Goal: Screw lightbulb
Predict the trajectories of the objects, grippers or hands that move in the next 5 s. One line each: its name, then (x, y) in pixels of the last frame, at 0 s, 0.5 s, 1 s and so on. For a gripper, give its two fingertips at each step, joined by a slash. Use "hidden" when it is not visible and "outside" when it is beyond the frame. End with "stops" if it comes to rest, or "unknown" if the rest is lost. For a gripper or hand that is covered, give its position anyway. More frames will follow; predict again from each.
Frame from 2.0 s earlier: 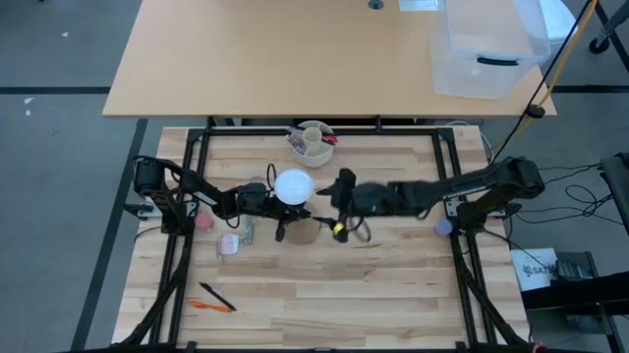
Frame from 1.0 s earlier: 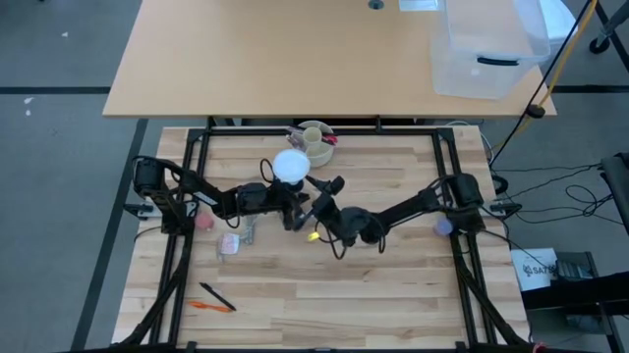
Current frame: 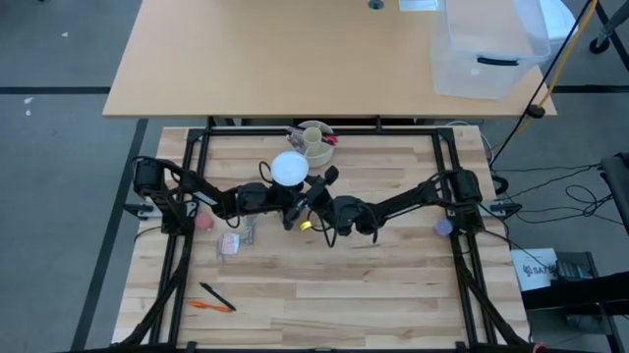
white lightbulb: (289, 170) (288, 174) (286, 181) (285, 193) (287, 201) (289, 202) (289, 203) (292, 197) (295, 181) (294, 178) (294, 175)
lamp with round wooden base: (298, 209) (297, 212) (295, 217) (294, 226) (293, 233) (292, 237) (293, 236) (297, 229) (300, 217) (300, 214) (300, 211)
robot's left gripper: (308, 196)/(308, 198) (309, 203)/(309, 204) (309, 211)/(309, 212) (307, 227)/(306, 228) (301, 239)/(301, 240) (300, 241)/(299, 242) (303, 235)/(303, 237) (307, 226)/(307, 227) (309, 204)/(309, 205) stops
robot's right gripper: (286, 177)/(294, 170) (286, 182)/(293, 173) (286, 190)/(290, 179) (286, 203)/(286, 192) (288, 211)/(285, 200) (287, 212)/(284, 201) (292, 214)/(288, 194) (304, 214)/(303, 194) (302, 205)/(309, 186) (294, 195)/(304, 179) (289, 187)/(298, 171)

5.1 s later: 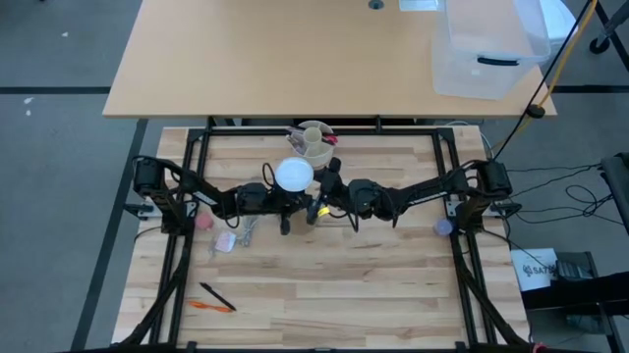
white lightbulb: (294, 175) (290, 177) (292, 192) (294, 197) (292, 197) (294, 187) (296, 176) (296, 166) (299, 165) (294, 170) (296, 186)
lamp with round wooden base: (300, 211) (297, 214) (297, 226) (294, 230) (294, 230) (298, 223) (300, 213) (301, 206) (303, 206) (301, 209) (300, 221)
robot's left gripper: (309, 202)/(309, 203) (309, 211)/(309, 213) (305, 228)/(305, 229) (303, 233)/(302, 234) (304, 230)/(304, 231) (308, 217)/(308, 219) (311, 200)/(311, 202) (310, 193)/(310, 194) (312, 192)/(313, 194) (314, 201)/(314, 202) (312, 219)/(312, 220)
robot's right gripper: (289, 186)/(298, 171) (288, 188)/(292, 177) (291, 203)/(289, 191) (292, 210)/(289, 198) (293, 213)/(288, 194) (291, 210)/(290, 191) (294, 191)/(304, 173) (295, 180)/(306, 164) (293, 176)/(301, 159) (291, 181)/(294, 169) (294, 197)/(292, 184)

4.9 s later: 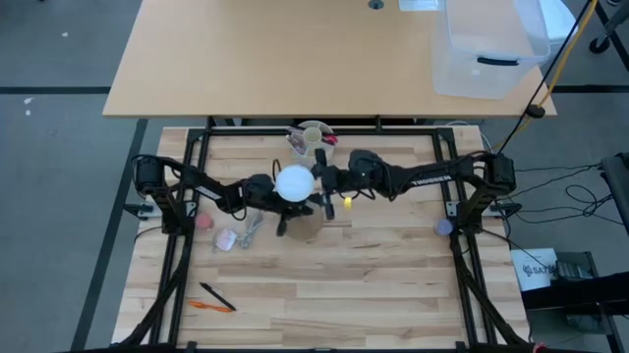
white lightbulb: (295, 183) (302, 195) (300, 198) (298, 192) (298, 183) (297, 176) (300, 175) (299, 176) (295, 185) (291, 195) (291, 197)
lamp with round wooden base: (301, 220) (298, 228) (298, 229) (301, 226) (302, 220) (302, 215) (303, 214) (303, 215) (300, 222) (296, 231) (297, 233)
robot's left gripper: (313, 215)/(313, 216) (308, 230)/(308, 232) (308, 232)/(307, 233) (312, 220)/(312, 221) (313, 211)/(313, 212) (314, 202)/(314, 204) (313, 202)/(314, 203) (313, 202)/(313, 203) (312, 218)/(312, 219) (305, 236)/(305, 237) (307, 234)/(306, 235)
robot's right gripper: (293, 193)/(291, 181) (298, 206)/(293, 193) (297, 210)/(292, 197) (298, 210)/(292, 192) (312, 198)/(313, 179) (298, 195)/(305, 178) (289, 187)/(298, 171) (289, 182)/(297, 168) (287, 197)/(290, 182) (287, 208)/(285, 194) (286, 215)/(283, 198)

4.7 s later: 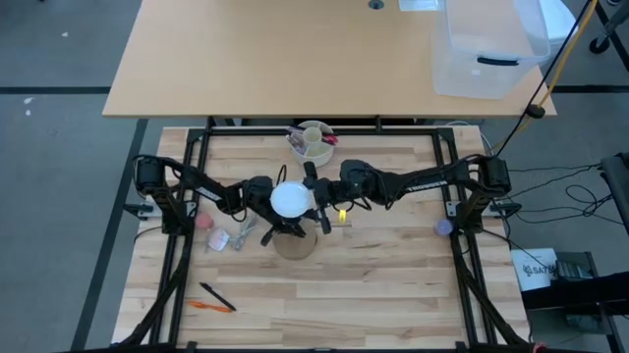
white lightbulb: (290, 199) (292, 196) (294, 193) (296, 189) (296, 190) (295, 198) (294, 212) (296, 219) (297, 223) stops
lamp with round wooden base: (295, 235) (298, 232) (300, 228) (302, 225) (302, 225) (300, 231) (297, 239) (296, 243) stops
bundled power cord with tag: (234, 235) (236, 235) (238, 235) (240, 235) (240, 236) (238, 238) (235, 243) (235, 247) stops
robot's left gripper: (304, 239)/(303, 240) (309, 231)/(308, 232) (313, 219)/(312, 220) (317, 212)/(317, 214) (316, 217)/(316, 218) (313, 230)/(312, 231) (307, 242)/(306, 243) (307, 247)/(306, 248) stops
robot's right gripper: (286, 210)/(283, 195) (288, 216)/(286, 197) (295, 212)/(296, 191) (288, 201)/(293, 180) (286, 197)/(292, 179) (287, 206)/(289, 191) (287, 220)/(285, 205) (287, 229)/(284, 213) stops

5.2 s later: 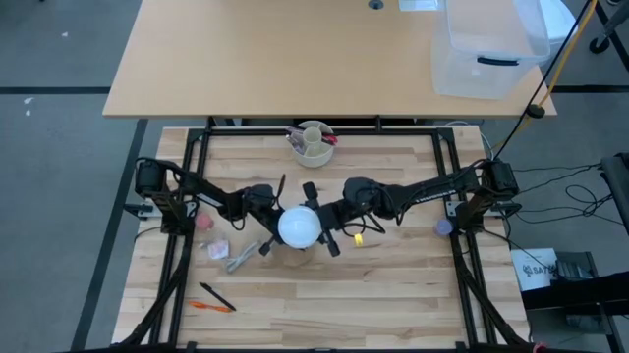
white lightbulb: (300, 227) (302, 225) (304, 216) (306, 207) (308, 200) (309, 193) (308, 195) (307, 196) (304, 198) (306, 204) (309, 209)
lamp with round wooden base: (295, 245) (298, 245) (305, 243) (308, 238) (311, 232) (312, 228) (312, 228) (312, 228) (310, 231) (307, 237) (304, 240)
bundled power cord with tag: (234, 253) (237, 254) (243, 252) (247, 252) (251, 252) (255, 252) (255, 252) (255, 252) (252, 253) (246, 254) (242, 257)
robot's left gripper: (304, 253)/(303, 254) (312, 249)/(311, 251) (318, 241)/(317, 242) (321, 238)/(320, 239) (325, 227)/(325, 229) (326, 218)/(326, 219) (326, 218)/(326, 220) (326, 223)/(325, 225) (323, 232)/(323, 234) (318, 243)/(317, 244) (312, 247)/(311, 248)
robot's right gripper: (290, 237)/(285, 221) (295, 241)/(289, 227) (300, 235)/(294, 212) (308, 222)/(308, 199) (315, 226)/(320, 205) (302, 209)/(313, 190) (298, 203)/(308, 185) (300, 202)/(306, 188) (299, 209)/(299, 195) (303, 215)/(299, 203) (304, 219)/(299, 207)

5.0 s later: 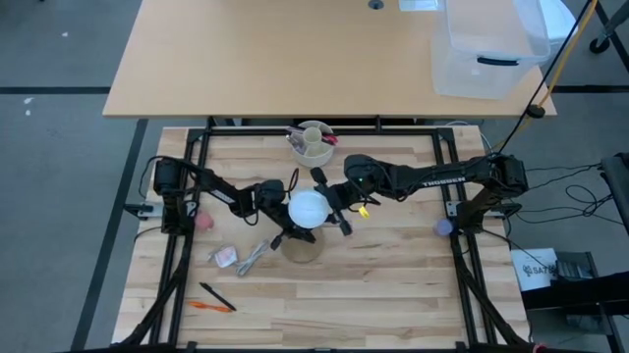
bundled power cord with tag: (242, 257) (241, 257) (246, 256) (249, 255) (252, 254) (251, 256) (249, 259) (250, 263) (250, 267) stops
robot's left gripper: (312, 247)/(311, 248) (312, 247)/(311, 248) (316, 239)/(315, 241) (323, 226)/(322, 227) (324, 220)/(324, 221) (322, 227)/(322, 229) (316, 241)/(315, 242) (310, 250)/(309, 251) (316, 242)/(316, 243) (320, 235)/(320, 236) (315, 245)/(314, 246)
robot's right gripper: (304, 219)/(299, 207) (304, 224)/(298, 211) (301, 225)/(294, 204) (294, 215)/(293, 194) (293, 208)/(294, 187) (293, 208)/(294, 189) (295, 214)/(293, 199) (300, 220)/(295, 206) (299, 223)/(293, 204) stops

